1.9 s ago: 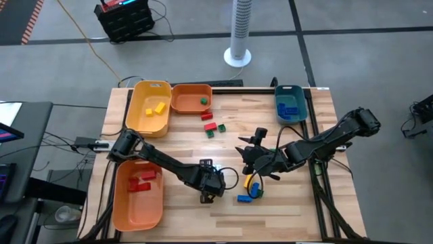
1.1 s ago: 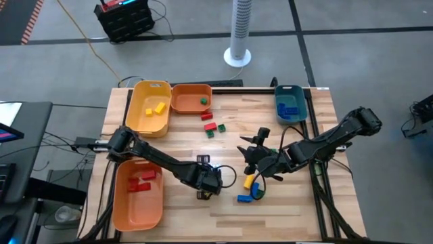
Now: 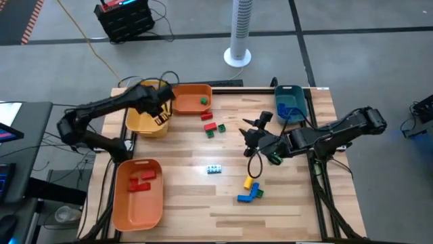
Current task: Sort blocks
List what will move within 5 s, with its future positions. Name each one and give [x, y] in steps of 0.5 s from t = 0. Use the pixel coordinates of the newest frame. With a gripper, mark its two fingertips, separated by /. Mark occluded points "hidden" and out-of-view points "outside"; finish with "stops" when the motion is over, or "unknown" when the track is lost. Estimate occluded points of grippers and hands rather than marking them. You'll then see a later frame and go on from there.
robot's left gripper: [153, 104]/[156, 108] [148, 109]/[154, 117] [160, 98]/[167, 107] [192, 99]/[197, 110] [202, 111]/[206, 123] [205, 122]/[206, 134] [205, 135]/[205, 147] [206, 128]/[208, 139] [201, 126]/[203, 138] [201, 126]/[203, 138] [207, 136]/[208, 147]
robot's right gripper: [239, 129]/[243, 120] [239, 132]/[242, 123] [239, 130]/[243, 121] [236, 131]/[241, 121] [236, 130]/[240, 121] [242, 134]/[245, 125] [242, 142]/[245, 134] [235, 138]/[237, 130] [235, 153]/[236, 142] [250, 177]/[247, 166] [252, 183]/[249, 173]

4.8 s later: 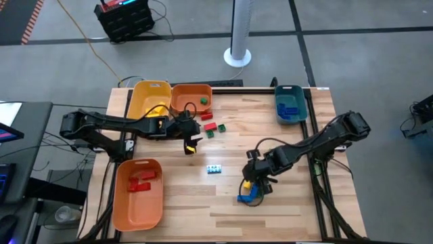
long blue block: [214, 169] [214, 169] [214, 169] [214, 169] hidden [230, 161] [232, 160] [232, 158] [236, 151] [258, 127] hidden
robot's left gripper: [201, 127]/[203, 138] [211, 154]/[211, 165] [216, 164]/[216, 175] [214, 165]/[214, 175] [221, 159]/[220, 165] [232, 160]/[231, 165] [234, 159]/[233, 164] [235, 159]/[233, 165] [230, 156]/[228, 164] [221, 141]/[222, 151] [214, 139]/[215, 149]
robot's right gripper: [251, 182]/[248, 171] [255, 177]/[253, 167] [255, 175]/[254, 164] [254, 175]/[253, 164] [242, 173]/[241, 163] [239, 164]/[237, 156] [236, 164]/[234, 156] [234, 160]/[233, 158] [237, 157]/[236, 155] [261, 128]/[262, 125] [281, 112]/[283, 109]

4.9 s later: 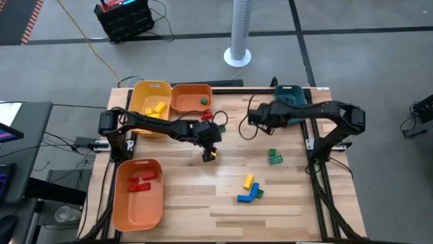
robot's left gripper: [215, 140]/[217, 149] [212, 139]/[214, 149] [212, 138]/[214, 148] [213, 138]/[214, 148] [212, 136]/[213, 146] [211, 136]/[212, 146] [211, 137]/[211, 147] [209, 142]/[209, 152] [206, 146]/[205, 156] [205, 146]/[204, 156] [200, 134]/[200, 144]
robot's right gripper: [277, 114]/[279, 111] [287, 109]/[291, 103] [277, 109]/[282, 101] [248, 125]/[252, 117] [244, 137]/[247, 128] [252, 169]/[252, 160] [279, 164]/[280, 155] [278, 163]/[278, 154] [277, 164]/[277, 155] [277, 166]/[278, 157] [273, 161]/[274, 157]

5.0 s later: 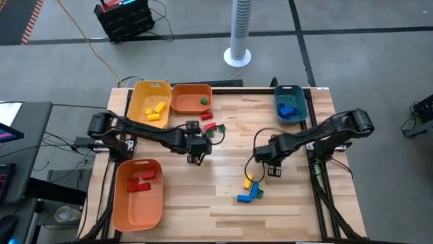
long green block: hidden [250, 143] [228, 143] [222, 148] [219, 151] [219, 151] [219, 152] hidden hidden hidden [189, 100]
robot's left gripper: [200, 134]/[200, 144] [200, 130]/[201, 141] [210, 133]/[210, 144] [217, 138]/[216, 150] [218, 146]/[216, 157] [219, 148]/[215, 158] [220, 149]/[216, 156] [219, 147]/[218, 150] [215, 140]/[213, 143] [205, 113]/[206, 117] [188, 98]/[191, 102]
robot's right gripper: [273, 161]/[274, 157] [246, 140]/[247, 135] [224, 147]/[224, 142] [220, 152]/[219, 147] [217, 155]/[216, 150] [217, 154]/[216, 150] [217, 154]/[216, 150] [214, 154]/[213, 147] [221, 138]/[220, 130] [237, 130]/[239, 121] [233, 135]/[235, 126]

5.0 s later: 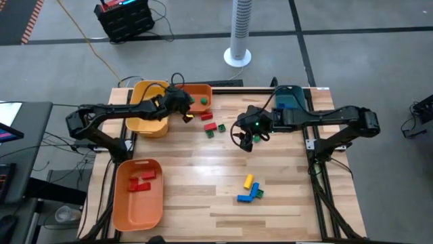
robot's left gripper: [188, 98]/[191, 102] [189, 95]/[194, 102] [204, 113]/[207, 121] [210, 130]/[211, 139] [210, 144]/[210, 153] [204, 143]/[205, 152] [200, 145]/[201, 153] [206, 136]/[207, 145] [212, 132]/[213, 140] [211, 139]/[211, 148] [213, 139]/[213, 143]

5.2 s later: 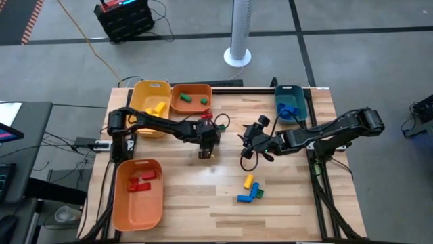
robot's left gripper: [211, 138]/[211, 142] [215, 135]/[214, 147] [219, 136]/[219, 147] [219, 137]/[219, 147] [218, 139]/[217, 145] [213, 125]/[213, 132] [196, 100]/[198, 106] [188, 95]/[192, 104] [210, 113]/[210, 124] [214, 122]/[213, 133] [211, 127]/[212, 135]

